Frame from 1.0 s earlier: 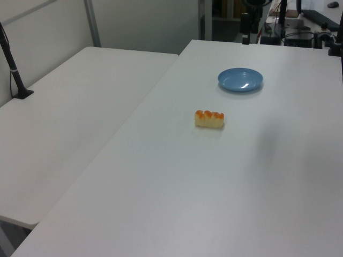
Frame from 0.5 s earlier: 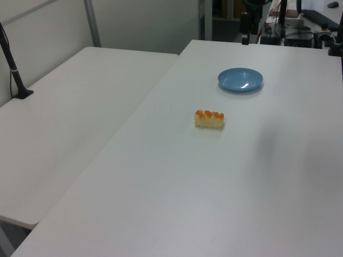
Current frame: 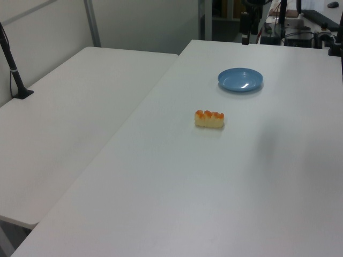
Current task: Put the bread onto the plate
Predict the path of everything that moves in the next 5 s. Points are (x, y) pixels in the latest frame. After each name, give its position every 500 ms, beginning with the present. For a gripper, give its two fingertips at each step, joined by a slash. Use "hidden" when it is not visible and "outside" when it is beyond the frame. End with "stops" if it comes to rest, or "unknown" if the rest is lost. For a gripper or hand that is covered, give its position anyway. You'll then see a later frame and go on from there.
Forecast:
bread roll: (210, 119) (210, 119) (210, 119) (210, 119) (210, 119) (210, 118) (210, 119) (210, 119) (209, 116) (222, 85) (245, 68)
gripper: (254, 35)/(246, 45) (254, 36)/(246, 46) (249, 43)/(241, 53) (227, 73)/(220, 84) (217, 100)/(211, 112) (211, 113)/(206, 127) (211, 111)/(205, 124) (212, 111)/(206, 123) (211, 121)/(209, 126) (224, 88)/(222, 92) (247, 71)/(246, 75)

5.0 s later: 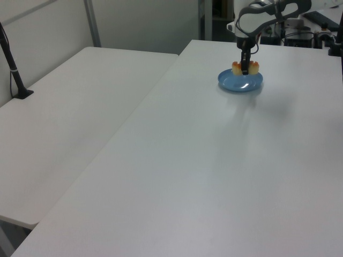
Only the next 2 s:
bread roll: (245, 68) (242, 76) stops
gripper: (247, 71)/(246, 76) (244, 79)/(243, 84) (242, 71)/(239, 82) (228, 64)/(221, 75) (241, 47)/(231, 58)

